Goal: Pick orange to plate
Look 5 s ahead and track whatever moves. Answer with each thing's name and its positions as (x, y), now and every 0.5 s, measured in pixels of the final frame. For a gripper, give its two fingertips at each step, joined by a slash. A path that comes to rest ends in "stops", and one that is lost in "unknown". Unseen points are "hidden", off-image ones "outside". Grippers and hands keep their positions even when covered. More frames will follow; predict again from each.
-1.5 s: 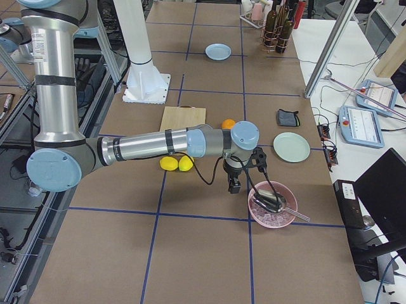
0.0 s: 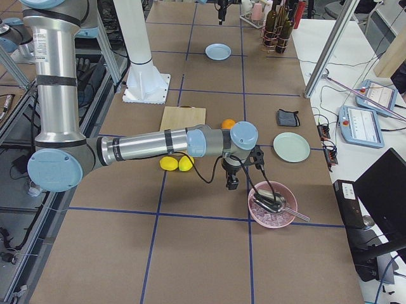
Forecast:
light blue plate: (218, 52) (218, 52) (218, 52) (218, 52) (218, 53) (219, 60) (221, 77) (222, 87) (222, 90) stops
robot's left gripper: (223, 22)/(220, 25) (217, 39)/(216, 43) (217, 42)/(216, 46) (218, 45)/(217, 49) (218, 47)/(218, 48) (219, 50)/(220, 50) (218, 71)/(218, 71) (218, 84)/(218, 84) (219, 79)/(220, 81) (219, 66)/(221, 68) (219, 65)/(221, 67)
robot's right gripper: (224, 165)/(228, 186) (223, 164)/(228, 184) (223, 163)/(228, 183) (223, 163)/(228, 182) (223, 162)/(227, 182) (223, 161)/(227, 181) (223, 157)/(227, 177) (222, 153)/(227, 173) (219, 142)/(224, 160) (217, 120)/(219, 134) (226, 113)/(227, 127)

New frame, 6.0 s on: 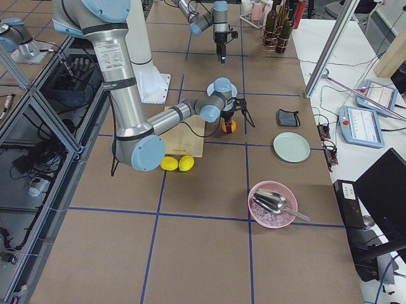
orange: (229, 126) (229, 124) (226, 110) (221, 91) (220, 87) (220, 89) (220, 89) (220, 89) hidden hidden (220, 89)
robot's left gripper: (219, 63)/(221, 66) (217, 61)/(219, 63) (215, 56)/(218, 58) (214, 49)/(217, 51) (214, 49)/(217, 50) (215, 49)/(217, 51) (215, 49)/(217, 51) (216, 44)/(216, 46) (220, 26)/(216, 30) (224, 8)/(218, 13) outside
robot's right gripper: (228, 120)/(229, 133) (228, 121)/(229, 132) (229, 102)/(229, 113) (221, 83)/(220, 93) (223, 83)/(221, 93) (220, 87)/(219, 96) (221, 84)/(219, 95) (226, 77)/(225, 89) (236, 89)/(234, 104) (238, 130)/(240, 147) (227, 161)/(232, 181)

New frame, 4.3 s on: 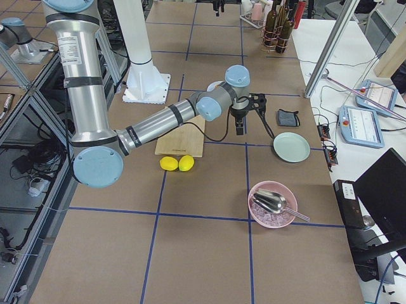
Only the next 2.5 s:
robot's left gripper: (223, 14)/(218, 18) outside outside outside outside outside
robot's right gripper: (240, 117)/(240, 134) (232, 154)/(236, 173) (219, 171)/(222, 192) (213, 177)/(216, 198) (213, 178)/(215, 200) (208, 182)/(209, 204)

